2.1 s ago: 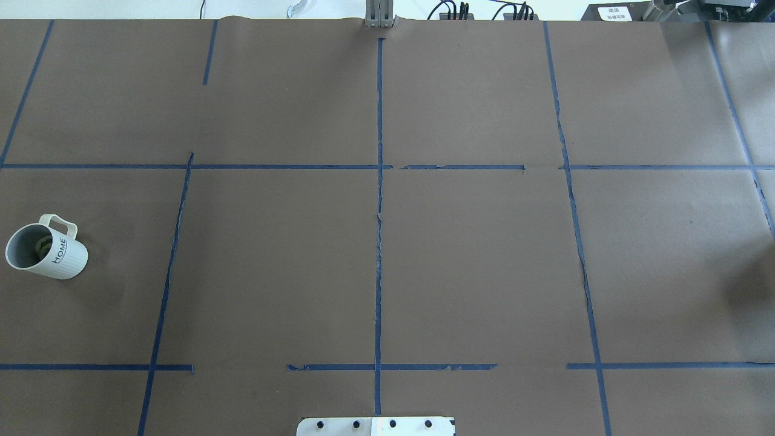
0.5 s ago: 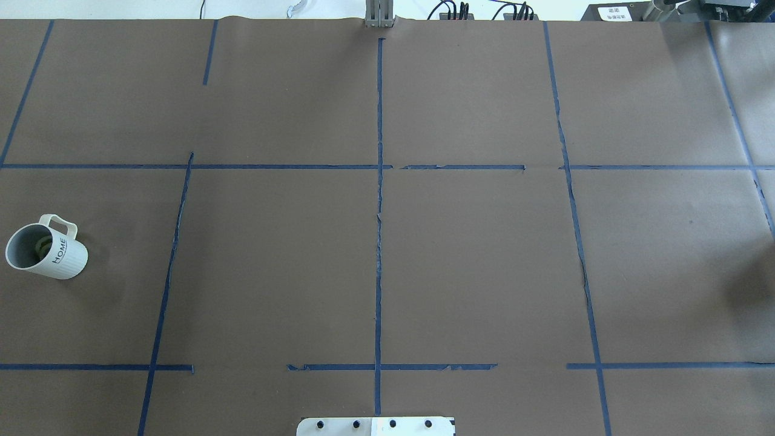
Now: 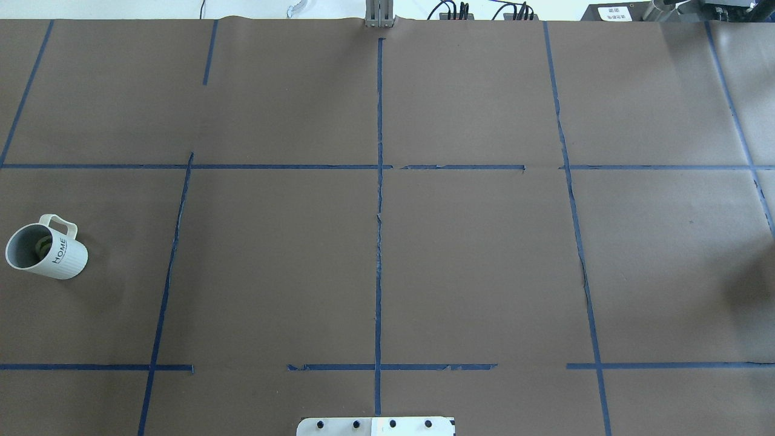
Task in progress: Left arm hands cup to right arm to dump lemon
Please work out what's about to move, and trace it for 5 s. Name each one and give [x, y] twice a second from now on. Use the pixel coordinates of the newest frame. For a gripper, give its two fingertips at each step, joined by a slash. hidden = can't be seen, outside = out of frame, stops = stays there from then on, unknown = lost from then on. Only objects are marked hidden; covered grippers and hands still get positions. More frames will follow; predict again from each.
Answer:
white mug: [47, 249] [47, 249] [47, 249] [47, 249] [47, 249] [47, 249] [58, 238] [105, 212] [197, 171] [270, 144] [333, 159]
lemon slice: [44, 247] [44, 247] [44, 247] [44, 247] [44, 247] [44, 247] [54, 236] [100, 210] [192, 167] [264, 140] [327, 154]
robot's left gripper: outside outside outside outside outside/[21, 257] [5, 248]/[28, 251] [33, 230]/[34, 230] [98, 174]/[100, 174] [177, 159]/[179, 159] [242, 133]/[244, 133] [305, 156]/[307, 156]
robot's right gripper: outside outside outside outside outside outside outside [613, 214]/[650, 200] [480, 214]/[521, 197] [390, 240]/[436, 218] [364, 232]/[413, 210]

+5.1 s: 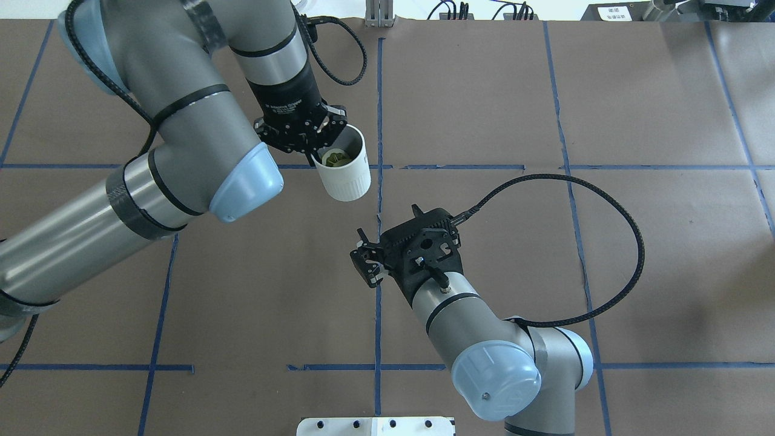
white mug: [343, 163] [370, 186] [379, 194] [385, 202] [390, 210] [391, 217] [412, 215] [522, 212] [655, 214] [722, 213] [733, 191]
lemon slice: [337, 159] [365, 183] [374, 193] [381, 202] [388, 212] [389, 219] [409, 221] hidden hidden hidden hidden
robot's left gripper: [313, 162]/[316, 162] [345, 188]/[347, 188] [354, 198]/[356, 197] [356, 203]/[359, 203] [363, 216]/[365, 215] [352, 213]/[383, 208] [322, 193]/[383, 180] [281, 190]/[340, 176] [267, 192]/[326, 179] stops
robot's right gripper: [362, 230]/[412, 208] [360, 224]/[411, 202] [361, 222]/[412, 201] [362, 221]/[413, 200] [365, 221]/[413, 201] [370, 229]/[414, 211] [378, 227]/[423, 210] [485, 219]/[526, 212] [631, 222]/[663, 217] [701, 222]/[729, 217] [687, 198]/[719, 195]

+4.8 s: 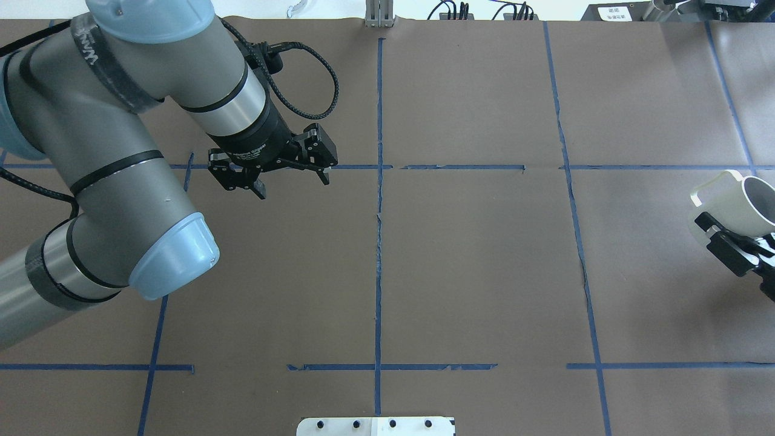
white mug: [736, 205] [729, 172] [749, 176] hidden hidden hidden hidden hidden hidden hidden hidden
robot's right gripper: [696, 209]/[726, 205] [690, 179]/[722, 179] [747, 175]/[771, 183] outside outside outside outside outside outside outside outside

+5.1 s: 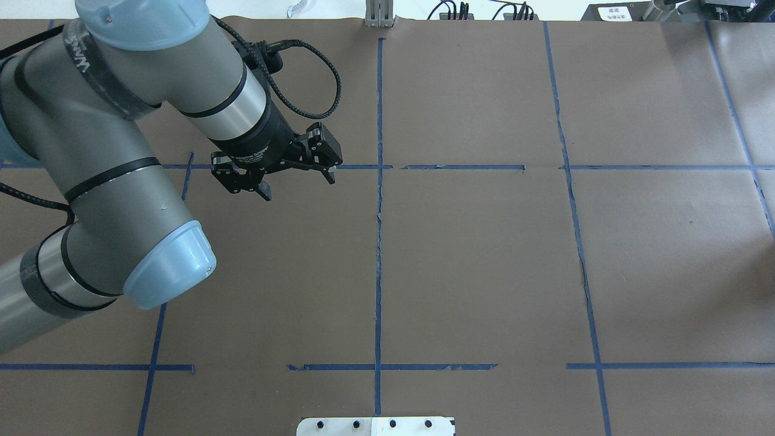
white mug: hidden [757, 82] [660, 94] [574, 105] [447, 132] [402, 167] [391, 180] [382, 183] [375, 185] stops
robot's left gripper: [270, 195]/[328, 179] [271, 195]/[329, 179] [273, 194]/[331, 178] [290, 186]/[350, 168] [326, 163]/[386, 145] [322, 166]/[382, 147] [318, 174]/[373, 154] [328, 178]/[373, 163] [332, 181]/[372, 168] [332, 185]/[369, 173] [333, 189]/[362, 179]
robot's right gripper: outside outside/[753, 101] [655, 65]/[644, 102] [507, 101]/[529, 117] [412, 140]/[449, 144] [371, 176]/[414, 173] [363, 184]/[408, 177] [353, 184]/[400, 176] [350, 189]/[396, 179] stops

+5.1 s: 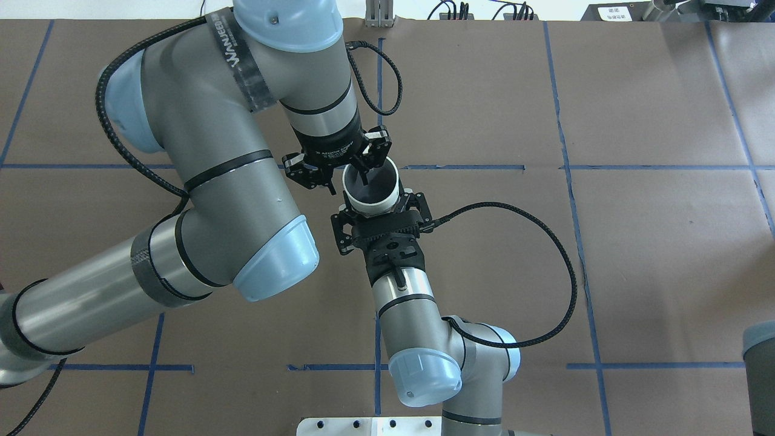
white mug: [372, 188] [373, 185] [374, 184] [369, 169] [230, 216] [115, 213] [83, 200] [64, 221] [53, 222] stops
robot's left gripper: [333, 189]/[361, 180] [346, 188]/[349, 187] [348, 188]/[351, 187] [317, 176]/[320, 176] [198, 217]/[200, 217] [80, 209]/[83, 210] [43, 192]/[45, 192] [27, 219]/[29, 219] [14, 222]/[16, 222] [12, 222]/[15, 222] outside/[25, 219]
robot's right gripper: [349, 190]/[395, 179] [349, 188]/[396, 177] [355, 197]/[405, 184] [378, 219]/[426, 205] [430, 207]/[477, 192] [502, 166]/[548, 151] [571, 124]/[617, 112] [638, 117]/[685, 107] [645, 118]/[692, 109] [644, 118]/[691, 108] [663, 122]/[708, 114]

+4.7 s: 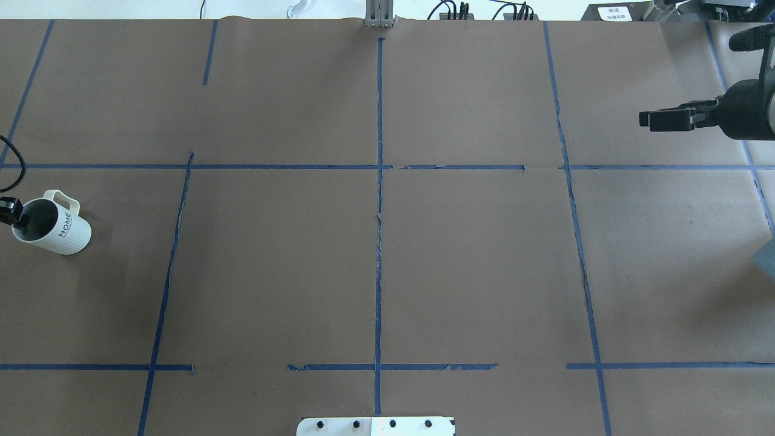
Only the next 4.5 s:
robot's left gripper: [11, 222]/[16, 222] outside/[18, 206] outside outside outside outside outside outside outside outside
robot's right gripper: [644, 119]/[690, 109] [690, 121]/[734, 114] outside outside outside outside outside outside outside outside

